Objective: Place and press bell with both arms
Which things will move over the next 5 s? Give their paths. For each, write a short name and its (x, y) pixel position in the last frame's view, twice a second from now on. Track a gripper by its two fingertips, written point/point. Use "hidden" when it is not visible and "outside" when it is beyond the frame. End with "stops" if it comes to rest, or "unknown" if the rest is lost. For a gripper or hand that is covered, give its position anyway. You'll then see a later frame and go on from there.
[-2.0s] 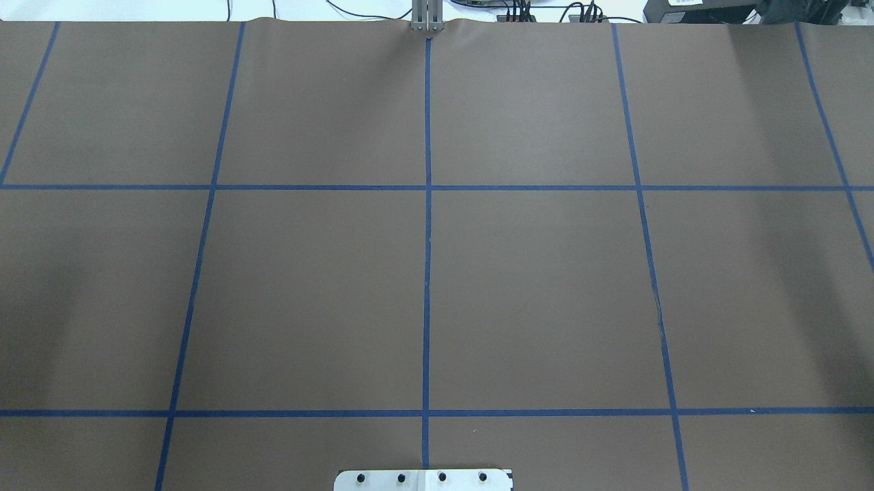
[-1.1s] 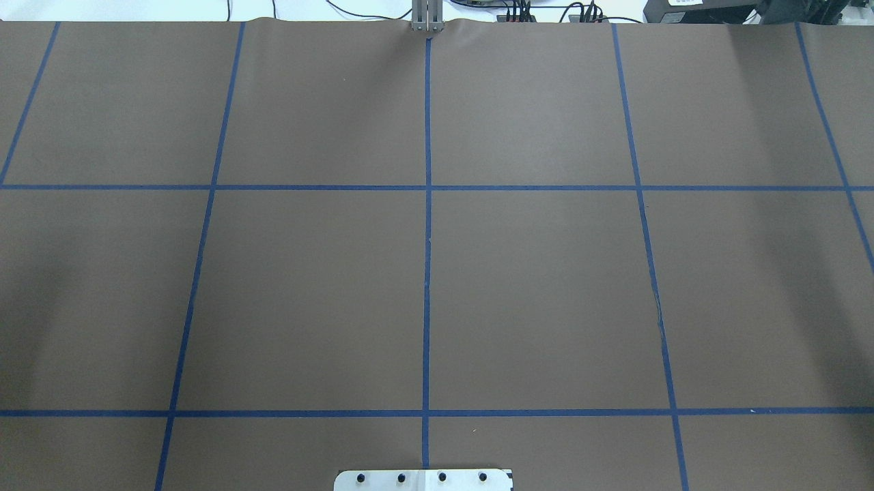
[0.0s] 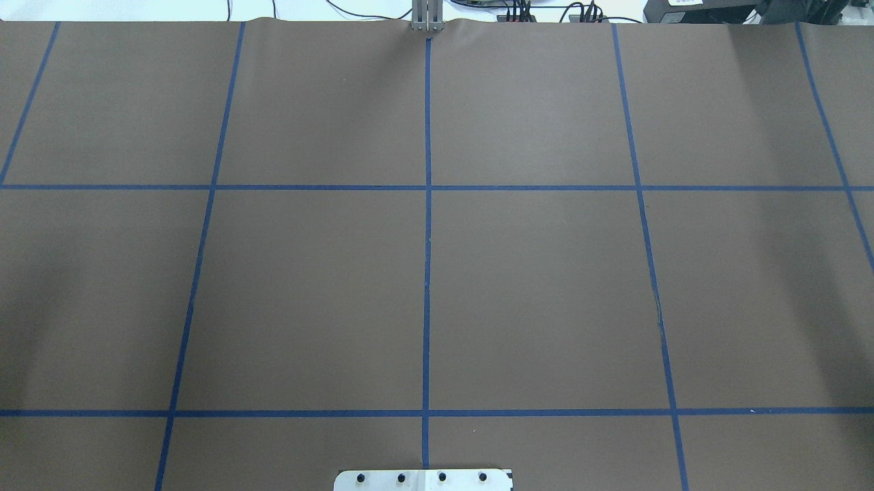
light blue bell: hidden hidden hidden (120, 274) (239, 257) (374, 238) (431, 231) (438, 233) (432, 225) stops
robot's left gripper: outside outside outside (97, 290)/(124, 290) (239, 246)/(268, 249) (377, 228)/(412, 232) (424, 239)/(458, 241) (422, 236)/(457, 239) (413, 226)/(447, 229) stops

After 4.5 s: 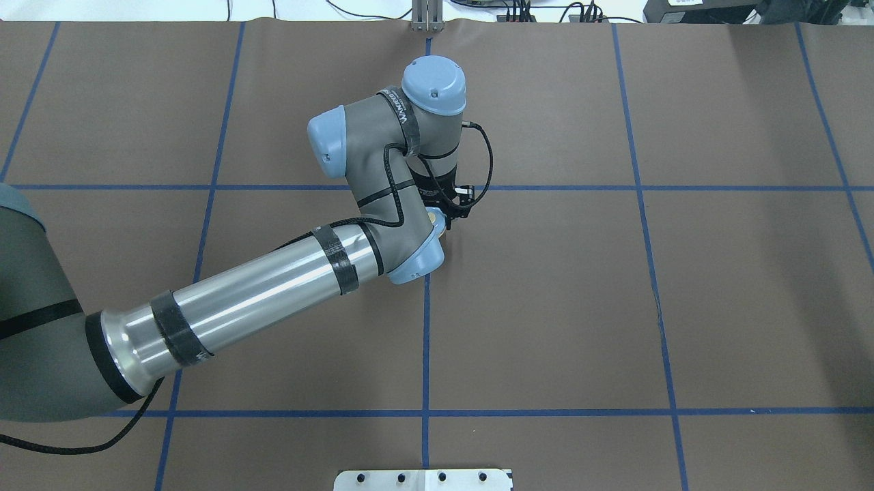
robot's left gripper: (411, 225)/(445, 227) (411, 228)/(445, 230) (411, 230)/(445, 232) (410, 229)/(446, 231) (410, 222)/(454, 225) (382, 205)/(428, 207) (260, 220)/(305, 222) (150, 228)/(195, 232) (96, 231)/(144, 235) stops
robot's right gripper: outside outside outside outside outside outside (761, 173)/(807, 172) (579, 196)/(631, 197) (467, 215)/(512, 220) (443, 211)/(453, 212) (433, 214)/(433, 214)

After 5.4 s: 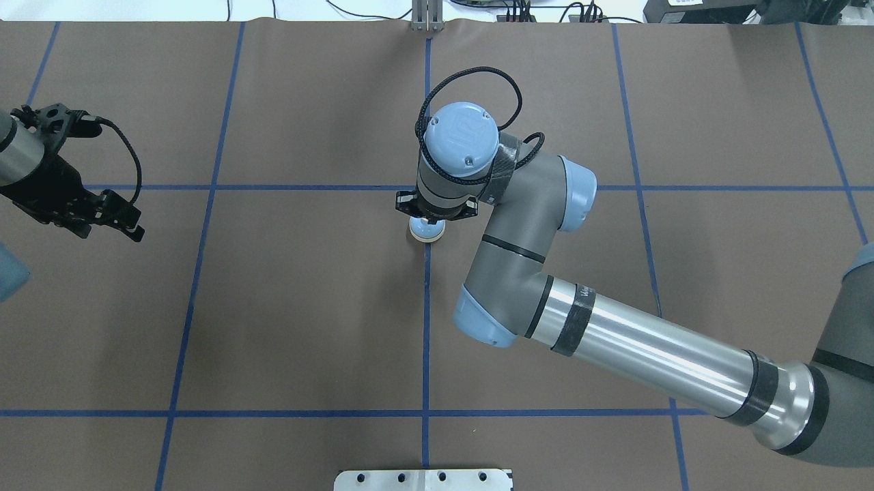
robot's left gripper: (90, 233)/(140, 237) (89, 233)/(139, 237) (90, 233)/(139, 237) (90, 233)/(140, 237) (88, 233)/(138, 237) (48, 223)/(98, 228) outside outside outside outside outside
robot's right gripper: (432, 219)/(432, 219) (429, 220)/(429, 220) (427, 220)/(427, 220) (423, 215)/(423, 215) (488, 201)/(488, 201) (651, 198)/(651, 198) (840, 211)/(864, 206) outside outside outside outside

